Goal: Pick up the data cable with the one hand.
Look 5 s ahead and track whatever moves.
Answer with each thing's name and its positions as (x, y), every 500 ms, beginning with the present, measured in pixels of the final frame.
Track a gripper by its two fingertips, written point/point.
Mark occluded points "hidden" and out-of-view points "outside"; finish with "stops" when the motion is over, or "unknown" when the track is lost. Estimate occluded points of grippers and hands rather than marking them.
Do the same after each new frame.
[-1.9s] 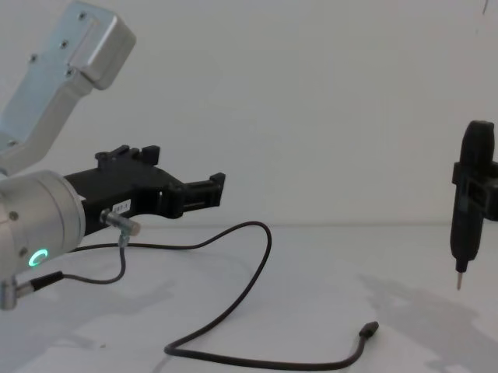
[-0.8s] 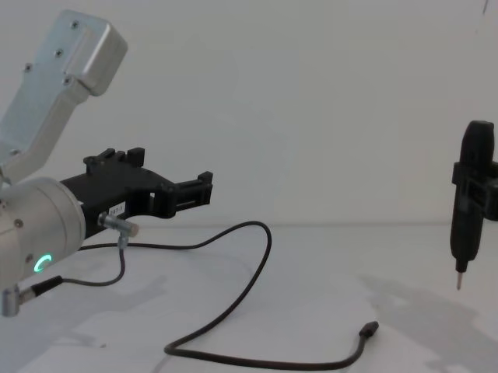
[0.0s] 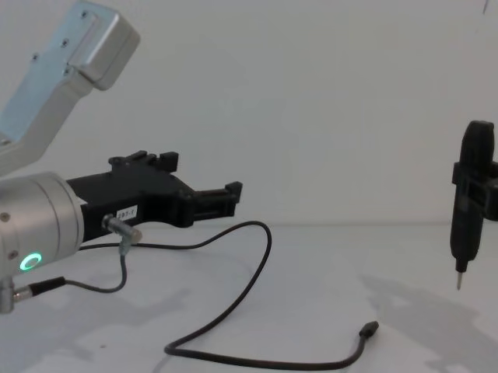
black data cable: (238, 301) (238, 301) (238, 301) (238, 301) (238, 301) (238, 301) (238, 301) (238, 301) (237, 299) (231, 293) (225, 287)
left gripper: (174, 161)/(237, 191) (208, 180)/(267, 218) (243, 208)/(292, 263) (272, 258)/(306, 332) (283, 312)/(305, 366) (286, 290)/(324, 371) (289, 294)/(326, 371) (288, 305)/(322, 371) (281, 299)/(323, 371) (284, 306)/(314, 358) (287, 312)/(305, 343)

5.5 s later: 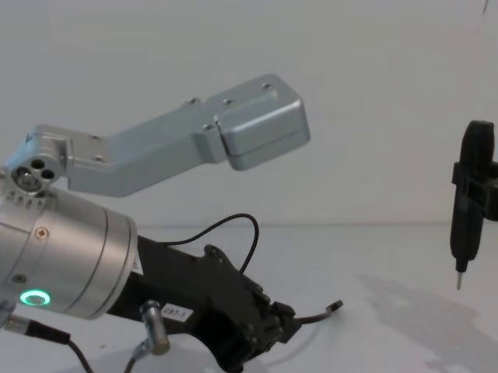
black data cable: (219, 281) (225, 267) (221, 256) (216, 253) (212, 252) stops
black voltage tester pen: (471, 196) (485, 168) (493, 125) (486, 76) (466, 67) (442, 79) (428, 85) (421, 89) (423, 92) (427, 97) (429, 96)
left gripper: (290, 319)/(296, 328) (312, 274)/(318, 283) (303, 244)/(308, 254) (290, 238)/(294, 248) (283, 235)/(287, 245) stops
right gripper: (456, 174)/(476, 171) (473, 144)/(492, 143) (489, 91)/(496, 94) (486, 34)/(496, 40) (465, 23)/(481, 30) (439, 37)/(456, 43) (424, 48)/(440, 53) (416, 57)/(432, 61) (418, 59)/(434, 63) (421, 64)/(437, 68) (423, 63)/(439, 67)

